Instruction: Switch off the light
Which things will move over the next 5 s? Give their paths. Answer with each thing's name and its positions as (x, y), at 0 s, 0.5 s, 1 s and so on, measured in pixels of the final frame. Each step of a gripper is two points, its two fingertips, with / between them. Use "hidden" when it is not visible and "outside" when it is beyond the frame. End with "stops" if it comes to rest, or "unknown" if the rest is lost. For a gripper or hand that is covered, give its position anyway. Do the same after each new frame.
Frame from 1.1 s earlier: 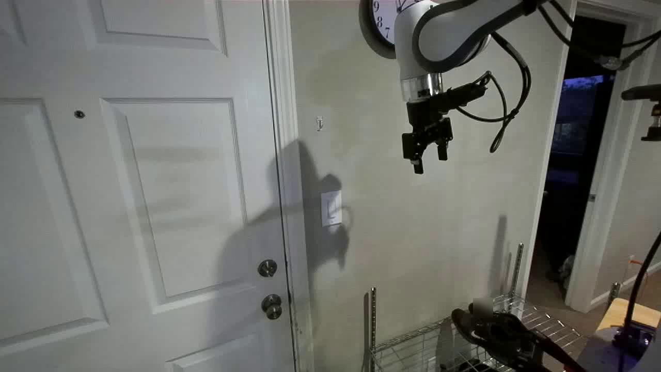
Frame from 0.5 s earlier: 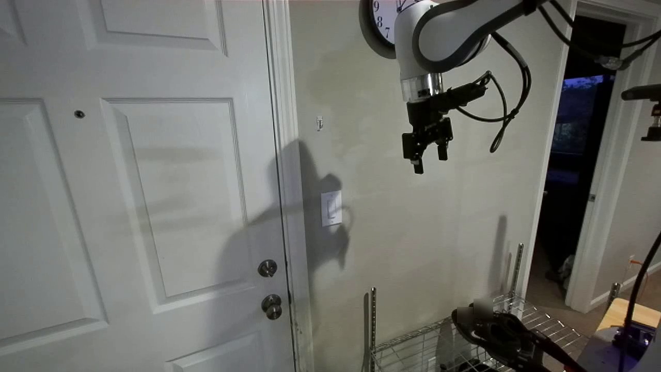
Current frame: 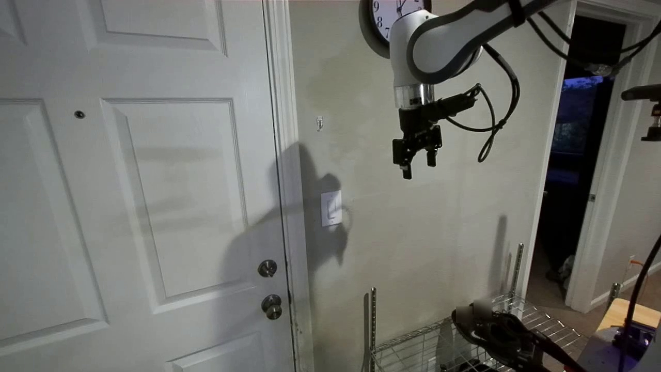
gripper: (432, 166)/(409, 178) (402, 190)/(378, 199) (382, 200)/(357, 207) (377, 203)/(352, 210) (377, 202)/(352, 210) (375, 204)/(350, 211) (365, 213)/(339, 216) (352, 225)/(337, 226) (344, 227)/(342, 227) (341, 223)/(341, 223) (337, 223)/(337, 223)

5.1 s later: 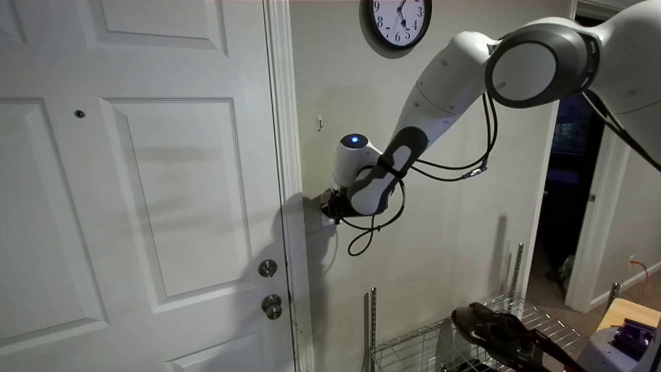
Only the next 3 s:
gripper: (337, 222)/(337, 222) (335, 214)/(335, 214) (334, 218)/(333, 218) (334, 218)/(333, 218) (333, 222)/(333, 222) (327, 229)/(326, 229) (327, 232)/(327, 232)

